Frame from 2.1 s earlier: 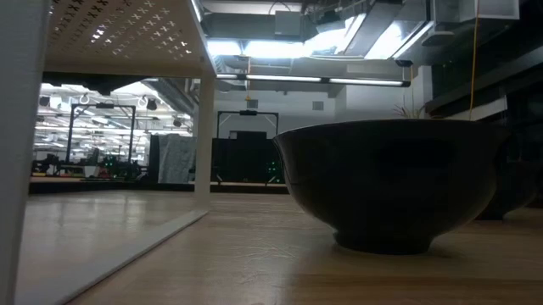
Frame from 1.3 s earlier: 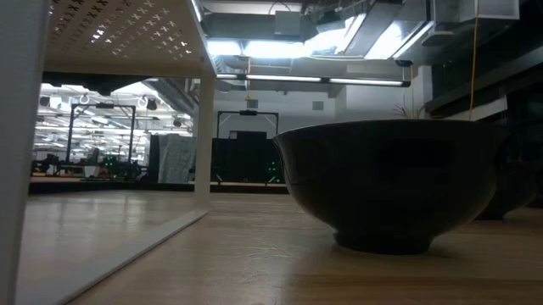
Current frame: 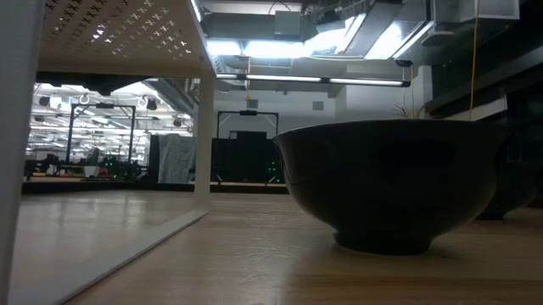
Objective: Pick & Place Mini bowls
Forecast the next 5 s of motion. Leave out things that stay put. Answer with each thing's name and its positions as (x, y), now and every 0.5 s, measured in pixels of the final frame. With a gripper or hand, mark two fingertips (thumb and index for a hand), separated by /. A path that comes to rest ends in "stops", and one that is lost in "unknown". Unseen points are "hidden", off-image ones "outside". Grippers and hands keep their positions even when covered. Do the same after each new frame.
black mini bowl: (484, 182) (484, 182) (484, 182) (484, 182) (484, 182) (484, 182) (482, 179) hidden (349, 101) (326, 73) (297, 38)
black robot gripper: outside outside (365, 12)/(327, 8) (419, 97)/(405, 92) (457, 151)/(443, 144) (473, 168)/(461, 163) (477, 169)/(468, 166) (430, 152)/(425, 149) (369, 111)/(369, 109) (323, 60)/(328, 59) (296, 25)/(301, 25)

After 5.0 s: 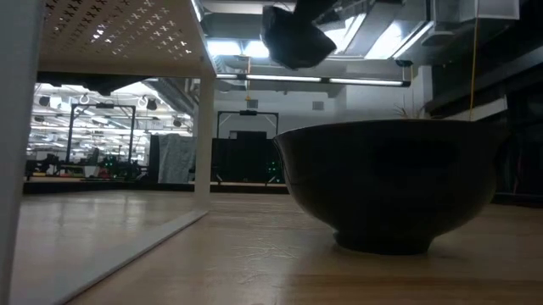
black mini bowl: (297, 38) (258, 10) hidden hidden hidden hidden hidden hidden hidden hidden hidden
black robot gripper: (296, 25)/(301, 25) (260, 1)/(266, 1) outside outside outside outside outside outside outside outside outside
human hand on the left: outside outside outside outside outside (47, 124)/(51, 130) (94, 123)/(98, 128) (154, 129)/(157, 134) (202, 137)/(206, 141) (216, 143)/(220, 148) (189, 146)/(191, 153)
human hand on the right: outside outside outside outside outside (51, 131)/(51, 138) (98, 132)/(98, 139) (156, 138)/(155, 144) outside outside outside

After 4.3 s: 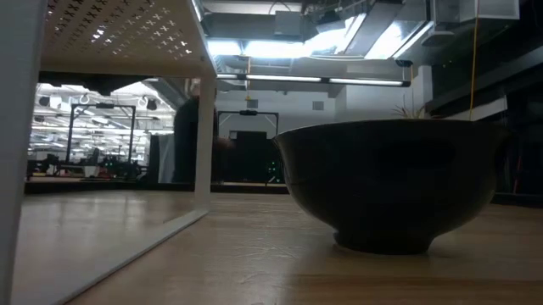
black mini bowl: (390, 182) (390, 182) (390, 182) (390, 182) (390, 182) (390, 182) (390, 182) (390, 182) (377, 171) (368, 140) (381, 101)
black robot gripper: outside outside outside outside outside outside (331, 88)/(388, 68) (360, 136)/(398, 110) (365, 150)/(376, 141) (362, 117)/(369, 114) (381, 82)/(385, 80)
human hand on the left: (227, 141)/(232, 146) (200, 145)/(203, 151) (173, 149)/(174, 155) (158, 154)/(158, 162) (163, 163)/(162, 169) (168, 171)/(166, 177) (159, 176)/(156, 181) (129, 176)/(125, 180) (116, 176)/(115, 180) (124, 175)/(126, 180) outside
human hand on the right: outside outside outside (167, 154)/(166, 162) (189, 162)/(189, 168) (210, 169)/(212, 174) (220, 174)/(224, 178) (179, 175)/(180, 180) (122, 175)/(120, 180) outside outside

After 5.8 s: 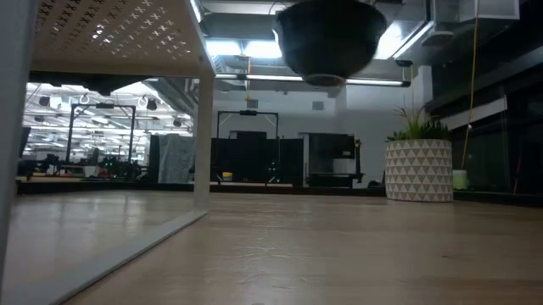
black mini bowl: (330, 40) (292, 31) (243, 14) hidden hidden hidden hidden hidden hidden hidden hidden
black robot gripper: (333, 20)/(336, 20) (295, 13)/(300, 13) outside outside outside outside outside outside outside outside outside

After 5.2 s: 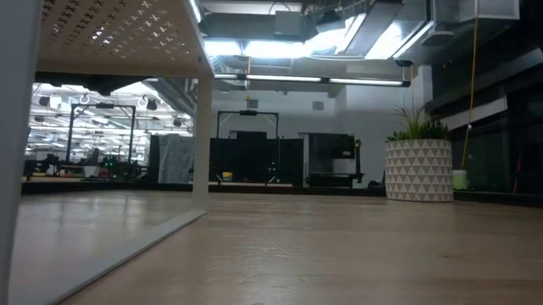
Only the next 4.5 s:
black robot gripper: outside outside outside outside (320, 17)/(307, 3) (407, 14)/(406, 3) (437, 43)/(425, 29) (467, 72)/(445, 55) (461, 80)/(440, 66) (456, 87)/(437, 75)

